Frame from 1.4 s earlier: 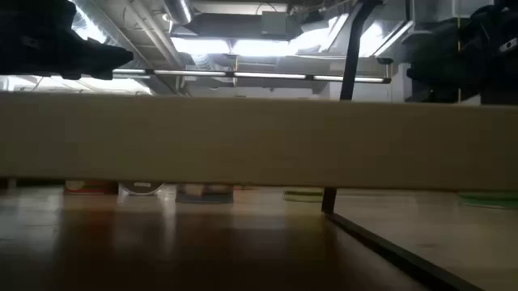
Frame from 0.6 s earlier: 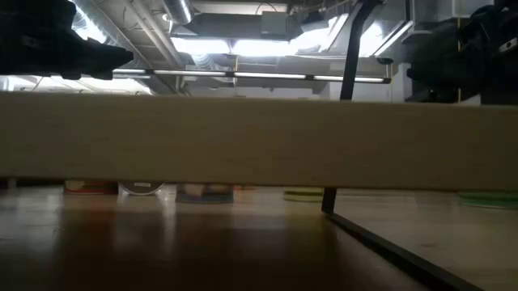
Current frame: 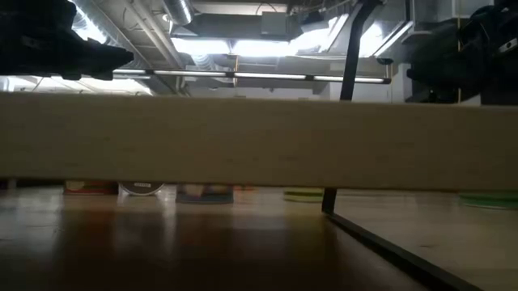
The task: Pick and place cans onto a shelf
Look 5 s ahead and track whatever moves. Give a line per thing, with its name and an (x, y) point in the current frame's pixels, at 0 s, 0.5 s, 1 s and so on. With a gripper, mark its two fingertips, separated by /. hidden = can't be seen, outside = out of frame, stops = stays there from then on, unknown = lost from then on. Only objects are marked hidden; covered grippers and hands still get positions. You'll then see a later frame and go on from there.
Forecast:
right gripper: (406, 74)/(410, 70) (406, 73)/(410, 70) (406, 72)/(410, 69) (406, 72)/(410, 69) (402, 76)/(405, 74) (400, 65)/(407, 55) (390, 41)/(401, 19) (363, 50)/(373, 31) (336, 83)/(349, 70) (308, 117)/(326, 109) (300, 142)/(323, 139)

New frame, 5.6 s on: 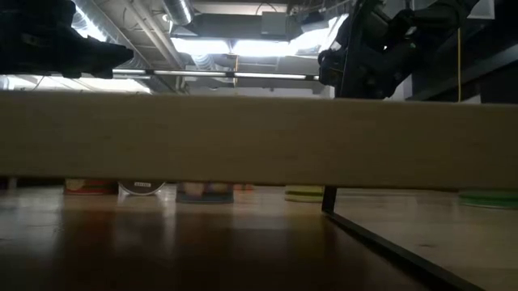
yellow and blue carrots can: (309, 170) (314, 170) (316, 169) (318, 169) (320, 168) hidden (272, 112) (250, 59) (224, 11) (218, 32) (218, 61)
left gripper: (134, 54)/(130, 51) (134, 54)/(130, 51) (134, 54)/(130, 51) (134, 54)/(130, 51) (133, 51)/(130, 48) (132, 36)/(129, 32) (136, 33)/(132, 29) stops
right gripper: (301, 150)/(325, 148) (306, 150)/(328, 148) (308, 150)/(329, 147) (310, 149)/(330, 147) (309, 145)/(327, 142) (293, 127)/(310, 122) (279, 100)/(292, 93) (257, 42)/(268, 32) (232, 6)/(250, 4) (225, 13)/(247, 0) (224, 28)/(250, 3)

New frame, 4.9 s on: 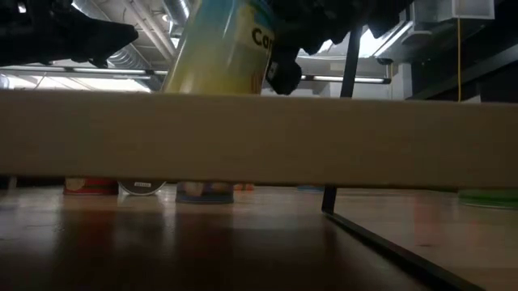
left gripper: (138, 34)/(134, 30) (138, 34)/(134, 30) (138, 33)/(134, 28) (135, 26)/(129, 15) (135, 29)/(129, 12) outside outside outside outside outside (175, 8)/(223, 3)
right gripper: (224, 27)/(249, 2) (223, 30)/(254, 6) (217, 24)/(269, 2) outside outside outside outside outside outside outside outside

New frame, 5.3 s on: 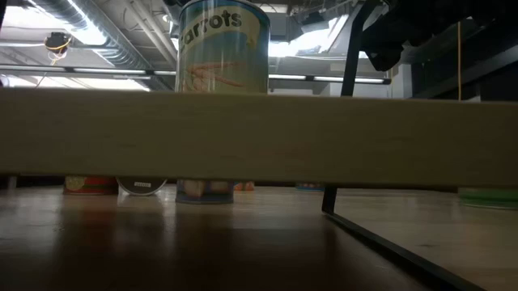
yellow and blue carrots can: (222, 68) (219, 69) (207, 67) (186, 62) (137, 46) (44, 23) (2, 20) hidden (1, 55) (1, 65) hidden
left gripper: (176, 16)/(229, 6) (178, 21)/(231, 12) (172, 19)/(228, 11) (162, 15)/(224, 6) outside outside outside outside outside (6, 15)/(0, 16) outside

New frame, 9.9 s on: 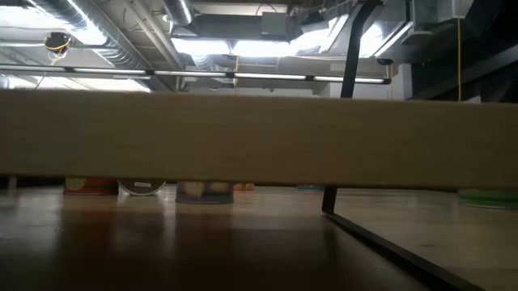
white can with orange carrot pictures: hidden hidden hidden hidden hidden hidden hidden (210, 58) (206, 95) (202, 105) (199, 106)
right gripper: outside outside outside outside outside outside outside (228, 50)/(234, 36) (221, 82)/(226, 71) (219, 79)/(226, 71) (222, 67)/(230, 62)

